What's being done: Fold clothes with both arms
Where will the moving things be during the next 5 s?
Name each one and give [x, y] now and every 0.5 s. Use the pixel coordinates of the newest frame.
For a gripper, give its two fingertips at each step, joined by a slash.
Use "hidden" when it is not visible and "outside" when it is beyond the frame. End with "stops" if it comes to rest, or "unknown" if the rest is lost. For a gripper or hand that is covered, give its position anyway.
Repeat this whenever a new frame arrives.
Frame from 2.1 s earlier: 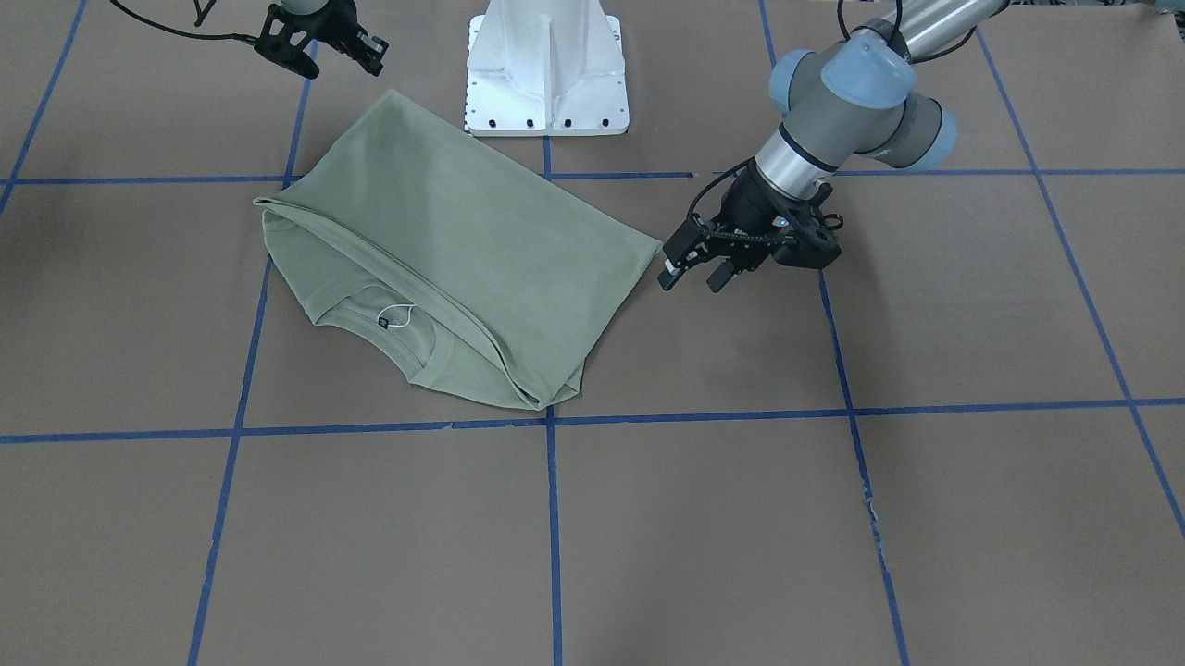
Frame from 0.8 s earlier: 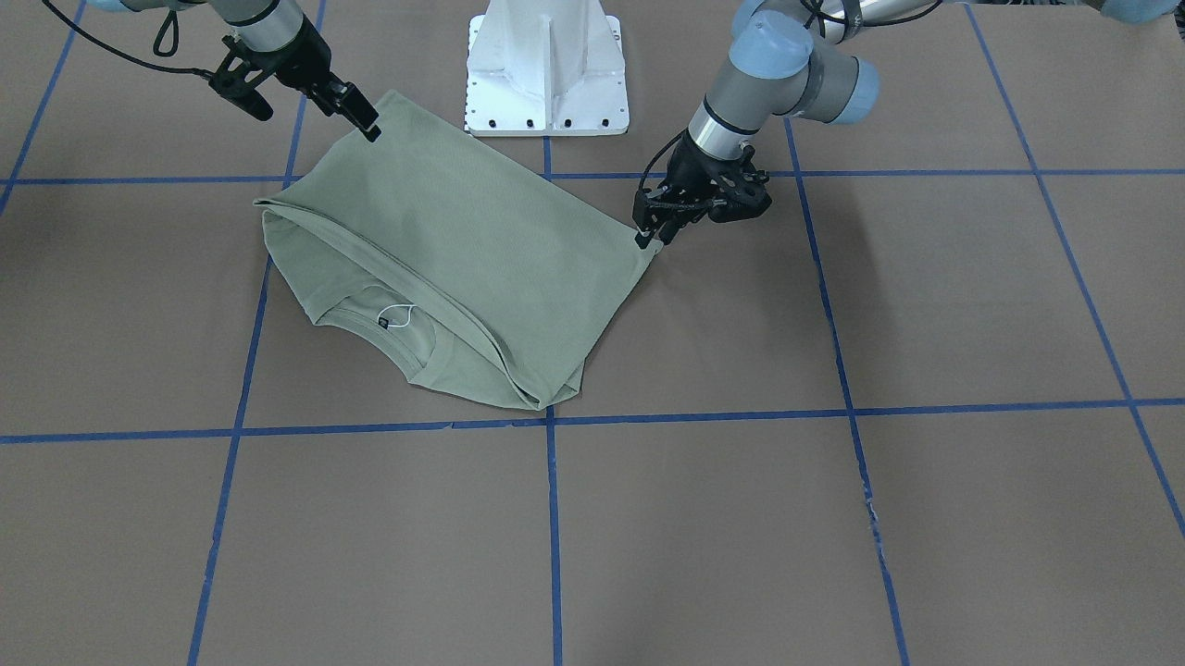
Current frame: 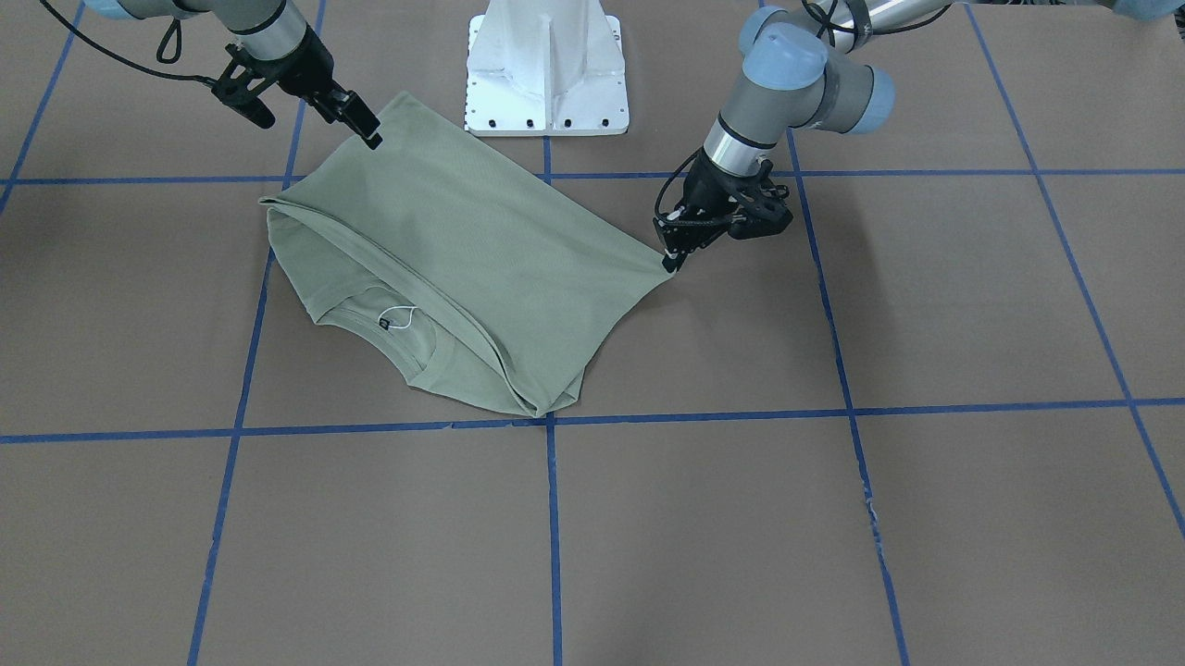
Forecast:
green t-shirt: [459, 259] [503, 312] [543, 362] [555, 382] [566, 401] stops
robot's left gripper: [667, 270]/[666, 270] [708, 365]/[706, 365] [705, 517]/[704, 518] [700, 574]/[682, 581] [760, 473]/[727, 478] [788, 434]/[757, 436] stops
robot's right gripper: [378, 146]/[338, 122] [384, 154]/[345, 130] [383, 168]/[346, 144] [385, 186]/[349, 163] [449, 245]/[402, 224] [514, 264]/[451, 256] [544, 249]/[483, 255] [527, 248]/[469, 254] [462, 242]/[401, 249] [426, 245]/[363, 252] [471, 255]/[406, 249]

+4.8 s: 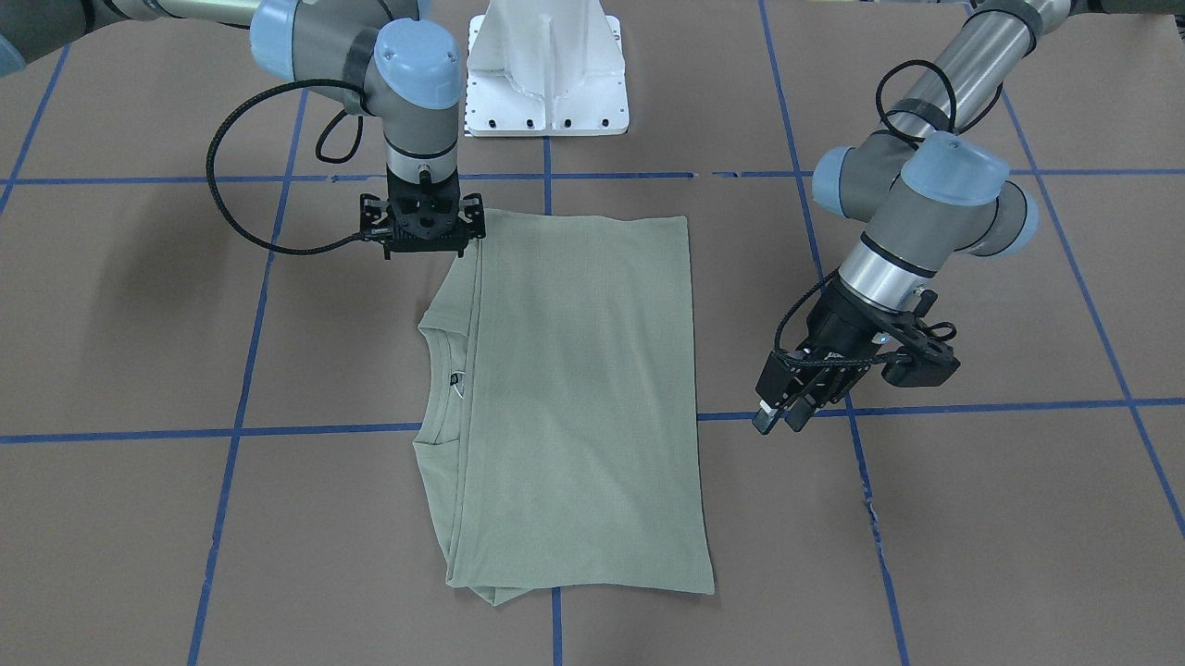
green t-shirt: [570, 409] [570, 409] [570, 409] [570, 409] [570, 409] [570, 409] [570, 409] [569, 405] [564, 396] [556, 384] [550, 374]
robot's left gripper: [790, 430]/[759, 432] [788, 428]/[757, 430] [787, 428]/[757, 430] [786, 427]/[755, 429] [786, 427]/[755, 429] [786, 428]/[755, 430] [786, 427]/[755, 429] [785, 427]/[754, 429] [753, 393]/[726, 396] [723, 302]/[700, 304] [685, 229]/[658, 237]
robot's right gripper: [452, 254]/[387, 258] [500, 247]/[444, 227] [503, 238]/[463, 212] [505, 242]/[474, 219] [502, 248]/[472, 225] [501, 249]/[474, 229] [492, 240]/[488, 237] [490, 232]/[488, 231] [465, 217]/[464, 216] [445, 210]/[444, 209] [443, 206]/[441, 205]

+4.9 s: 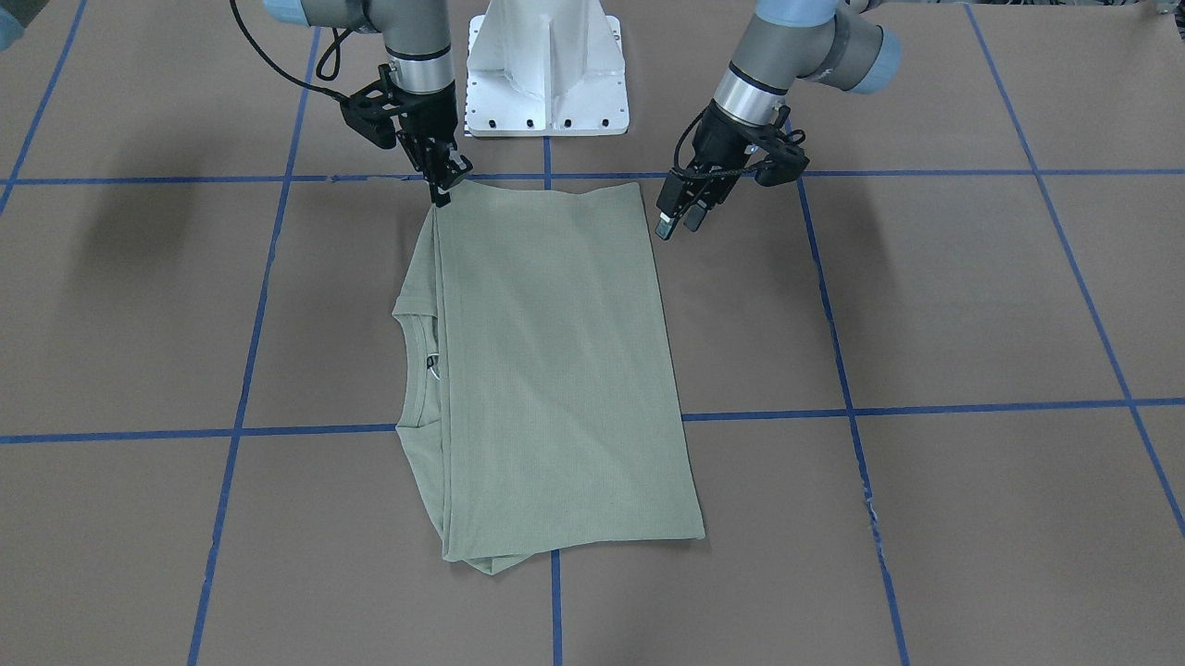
green t-shirt: [550, 374] [550, 374] [550, 374] [550, 374] [550, 374] [550, 374] [549, 367] [548, 340] [546, 324] [547, 333] [548, 341]
robot's left gripper: [689, 235]/[662, 242] [664, 201]/[637, 208] [653, 188]/[629, 194] [646, 187]/[626, 192] [642, 187]/[623, 191] [631, 188]/[622, 190] [626, 187]/[625, 188] [611, 155]/[611, 155] [597, 101]/[596, 101] [613, 117]/[613, 117] [650, 183]/[649, 183]
robot's right gripper: [443, 206]/[441, 205] [445, 205]/[443, 204] [446, 205]/[445, 204] [444, 205]/[443, 204] [444, 206]/[443, 204] [446, 205]/[444, 204] [448, 204]/[446, 203] [456, 186]/[455, 185] [450, 147]/[448, 146] [433, 154]/[431, 154] [433, 230]/[432, 229]

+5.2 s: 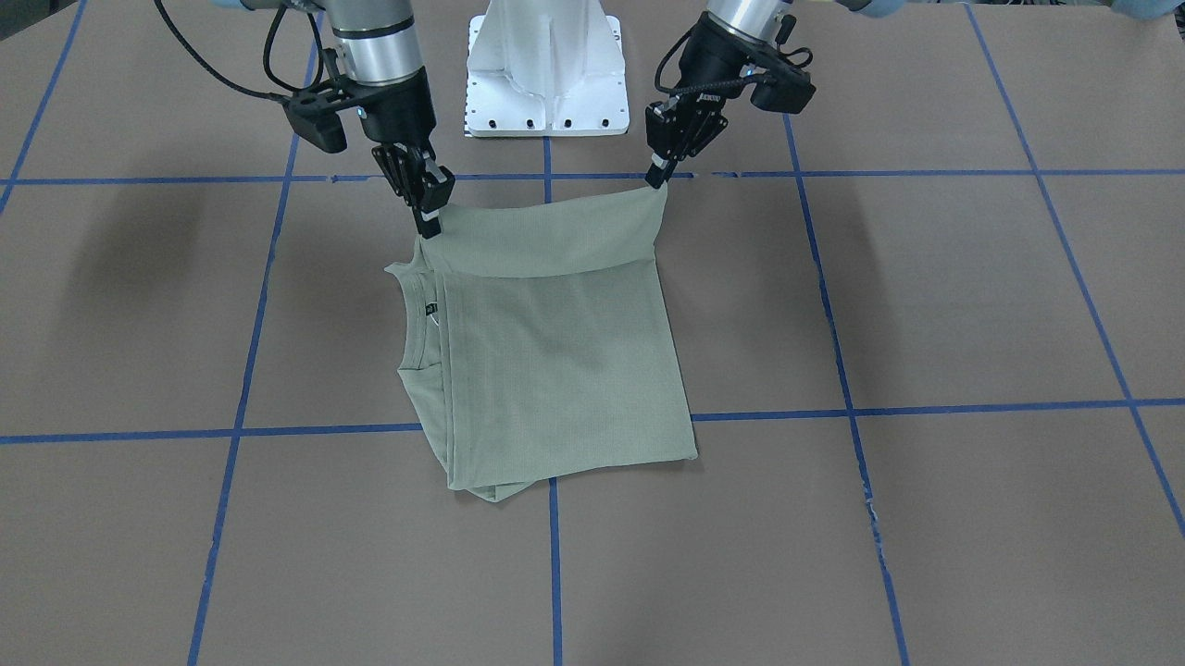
green t-shirt: [548, 344] [552, 361] [556, 378] [558, 385] stops
robot's left gripper: [655, 218]/[654, 218] [672, 289]/[672, 289] [690, 350]/[689, 350] [695, 398]/[694, 398] [711, 442]/[708, 443] [795, 490]/[764, 498] [819, 484]/[785, 489] [969, 463]/[929, 456] [1183, 432]/[1135, 418] outside outside
robot's right gripper: [427, 262]/[426, 261] [445, 338]/[444, 336] [458, 387]/[456, 386] [459, 412]/[457, 411] [453, 440]/[447, 434] [404, 518]/[364, 488] [370, 521]/[313, 491] [184, 508]/[115, 495] outside outside outside

